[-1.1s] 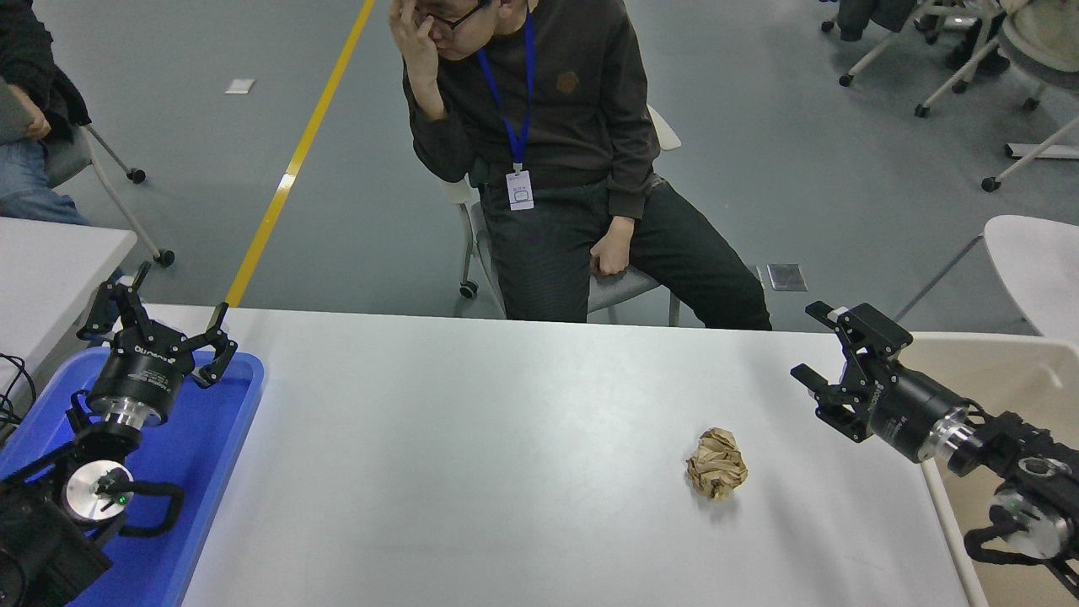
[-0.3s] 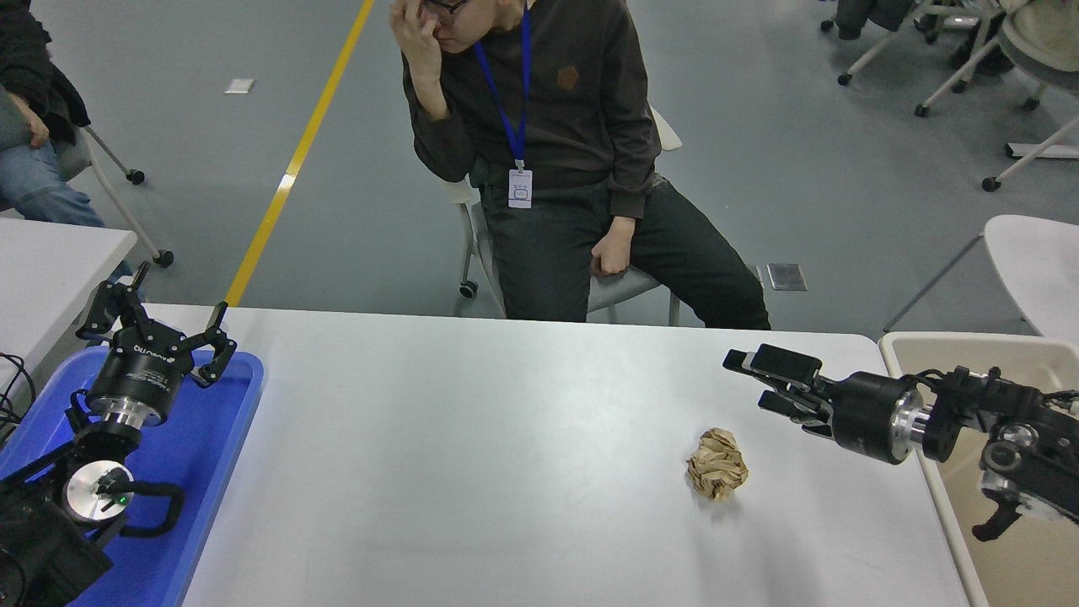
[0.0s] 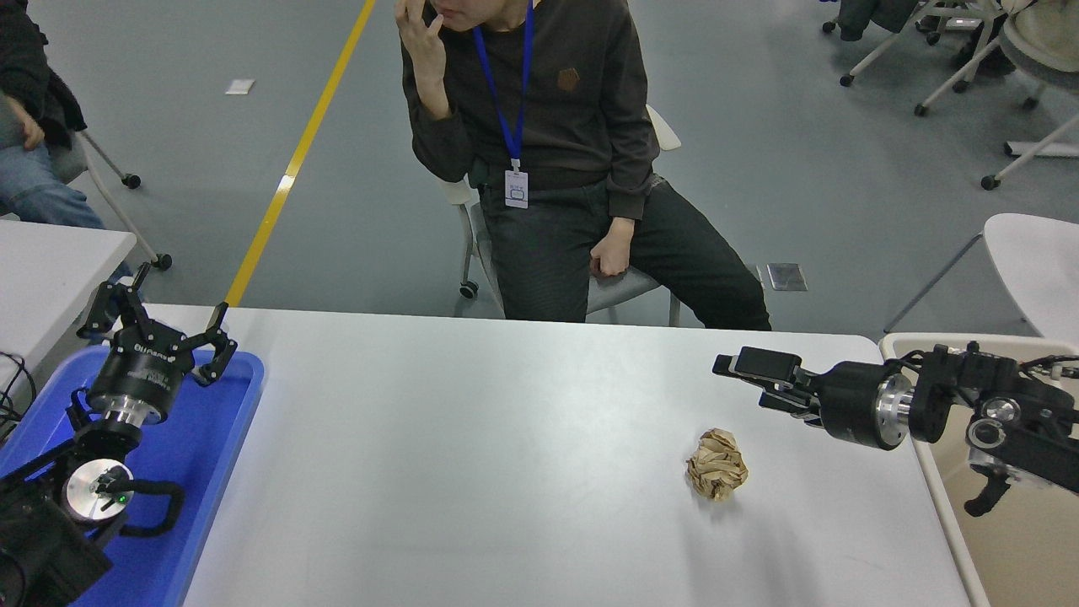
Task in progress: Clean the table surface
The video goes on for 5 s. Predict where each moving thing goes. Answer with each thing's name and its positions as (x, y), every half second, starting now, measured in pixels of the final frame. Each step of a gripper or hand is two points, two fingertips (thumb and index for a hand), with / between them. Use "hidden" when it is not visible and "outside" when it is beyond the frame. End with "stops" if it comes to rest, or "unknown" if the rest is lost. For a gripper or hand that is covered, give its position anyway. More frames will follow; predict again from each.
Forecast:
crumpled brown paper ball: (717, 464) (717, 464) (717, 464) (717, 464) (717, 463) (717, 460) (719, 460) (700, 459) (703, 452) (764, 406) (832, 363)
human hand on the left: (440, 19)/(423, 0) (483, 5)/(500, 0) (486, 7)/(497, 0) (489, 14)/(487, 0) (491, 17)/(480, 0) (491, 16)/(476, 0) (496, 20)/(479, 0) stops
robot's right gripper: (712, 361)/(751, 393) (706, 405)/(760, 410) (709, 429)/(765, 417) (689, 432)/(747, 416) (683, 450)/(741, 435) (697, 470)/(755, 455) (673, 468)/(730, 453) (680, 454)/(680, 454) (687, 444)/(687, 444) (751, 392)/(751, 392) (804, 346)/(804, 346)

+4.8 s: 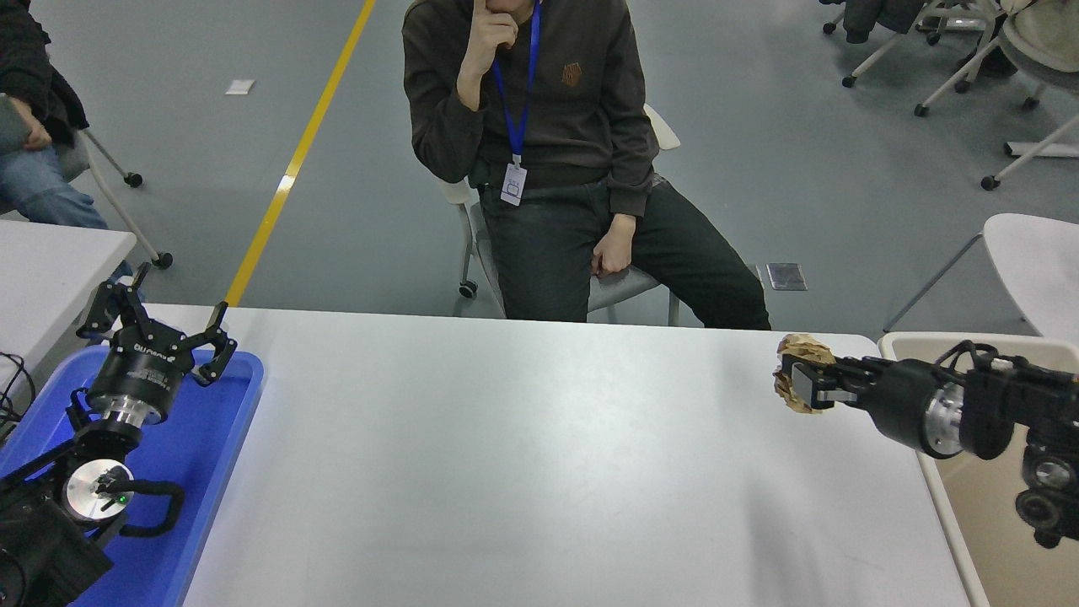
crumpled brown paper ball: (804, 373) (878, 346) hidden hidden hidden (1069, 472) (1068, 473) hidden hidden hidden hidden
robot's right gripper: (788, 360)/(788, 360) (860, 332)/(860, 332) (1026, 332)/(1026, 332) outside outside (1070, 456)/(1070, 456) (1052, 440)/outside (1053, 431)/outside (1060, 431)/outside outside outside

